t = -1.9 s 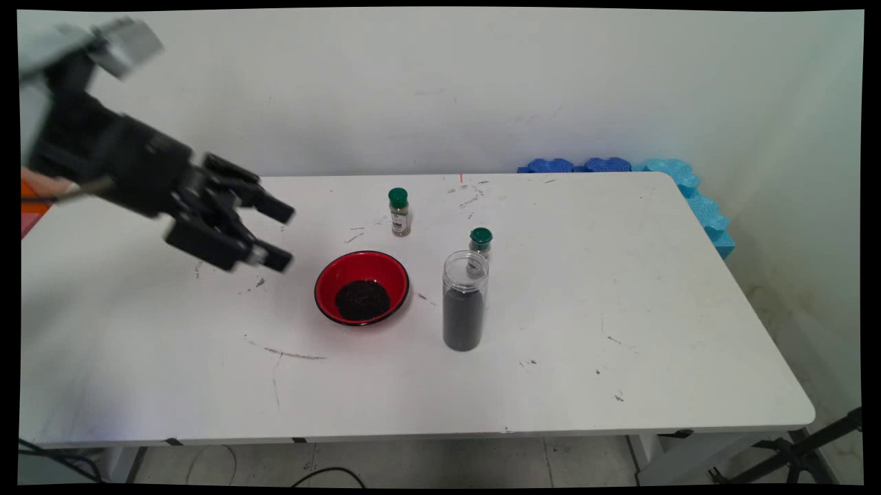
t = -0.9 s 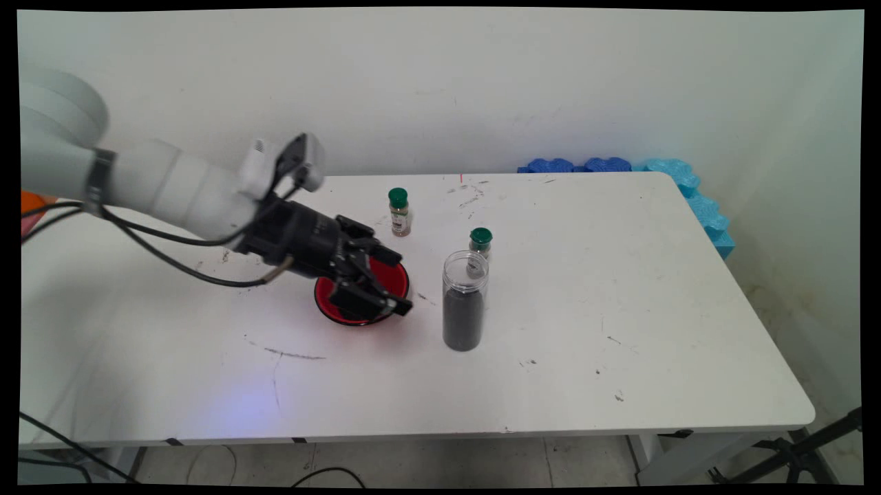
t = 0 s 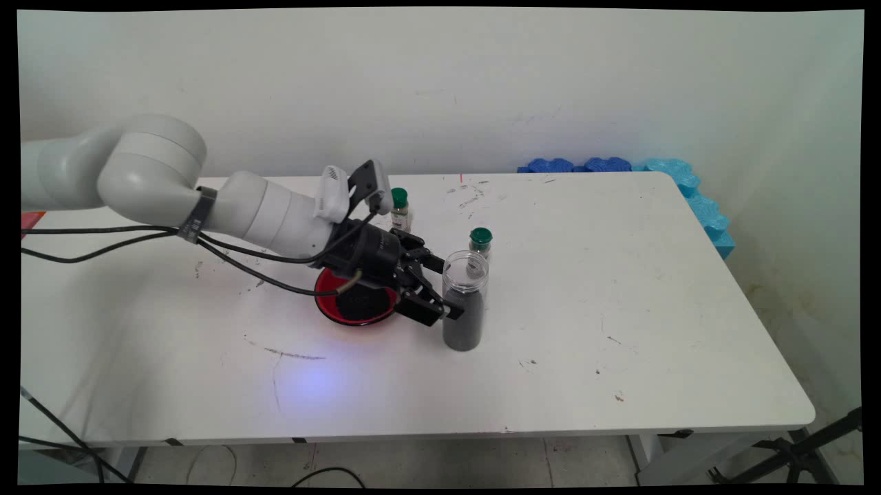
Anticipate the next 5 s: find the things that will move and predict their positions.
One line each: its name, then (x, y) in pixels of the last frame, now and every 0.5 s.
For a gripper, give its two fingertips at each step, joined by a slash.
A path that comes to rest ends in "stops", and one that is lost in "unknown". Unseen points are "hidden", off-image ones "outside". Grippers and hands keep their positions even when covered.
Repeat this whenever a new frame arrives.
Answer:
clear jar of black grains: (464, 301) (467, 303) (468, 305) (445, 295) (403, 273) (356, 249) (317, 235) (301, 233) (299, 251) (299, 275) (309, 299)
black two-finger gripper: (460, 313)/(449, 268) (470, 309)/(461, 275) (476, 308)/(467, 279) (452, 301)/(445, 267) (406, 279)/(403, 244) (354, 252)/(356, 218) (311, 237)/(321, 204) (293, 232)/(305, 201) (295, 244)/(302, 219) (301, 260)/(302, 243) (315, 276)/(311, 269)

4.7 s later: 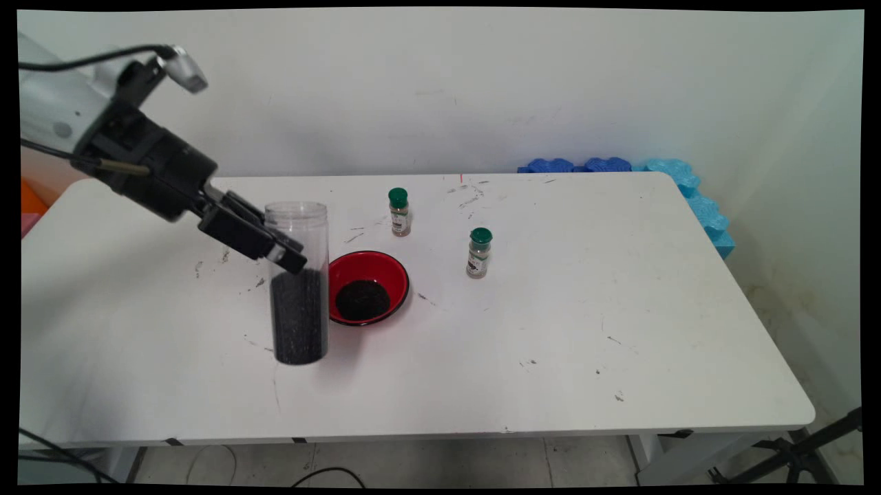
clear jar of black grains: (299, 283) (315, 303) (333, 305) (346, 301) (358, 298) (371, 294) (381, 286) (390, 276) (397, 266) (402, 259) (405, 253)
black two-finger gripper: (303, 265)/(301, 250) (322, 277)/(314, 274) (343, 271)/(321, 285) (353, 264)/(322, 291) (362, 260)/(330, 293) (370, 256)/(339, 295) (376, 251)/(348, 290) (383, 242)/(357, 284) (386, 235)/(367, 278) (390, 229)/(374, 274) (391, 226)/(377, 272)

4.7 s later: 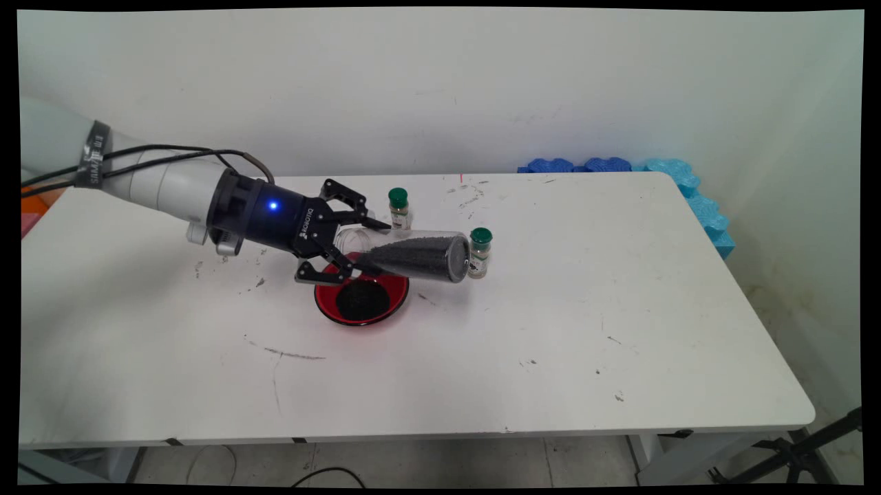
clear jar of black grains: (403, 256) (406, 251) (408, 247) (407, 248) (404, 252) (401, 255) (399, 257) (399, 257) (401, 249) (407, 239) (416, 230)
black two-finger gripper: (391, 227)/(376, 272) (391, 226)/(378, 271) (393, 224)/(380, 270) (393, 223)/(379, 270) (392, 225)/(376, 271) (391, 226)/(372, 272) (392, 224)/(370, 269) (394, 221)/(371, 263) (399, 213)/(378, 248) (408, 206)/(391, 231) (419, 207)/(406, 216)

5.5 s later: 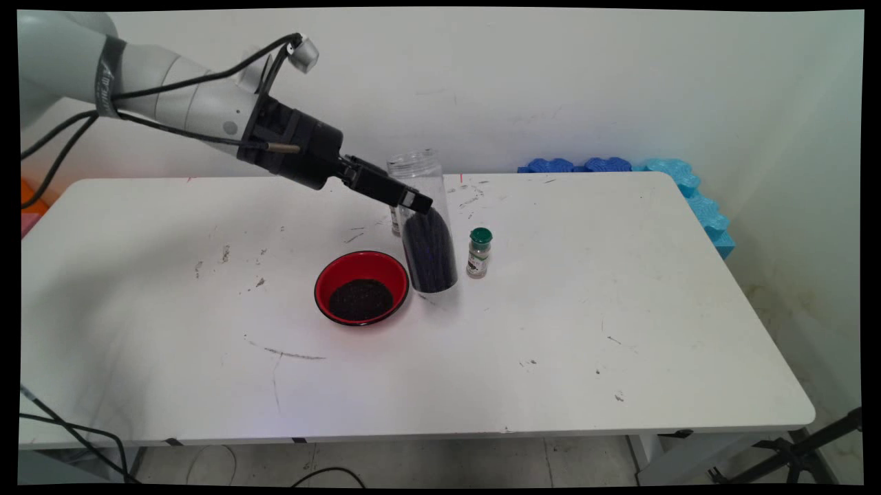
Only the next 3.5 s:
clear jar of black grains: (424, 221) (435, 213) (440, 209) (454, 221) (468, 232) (477, 257) (479, 272) (479, 281)
black two-finger gripper: (429, 208)/(420, 202) (439, 209)/(433, 185) (445, 212)/(440, 179) (460, 224)/(454, 192) (475, 237)/(467, 205) (487, 260)/(477, 229) (491, 274)/(481, 247) (491, 284)/(482, 258)

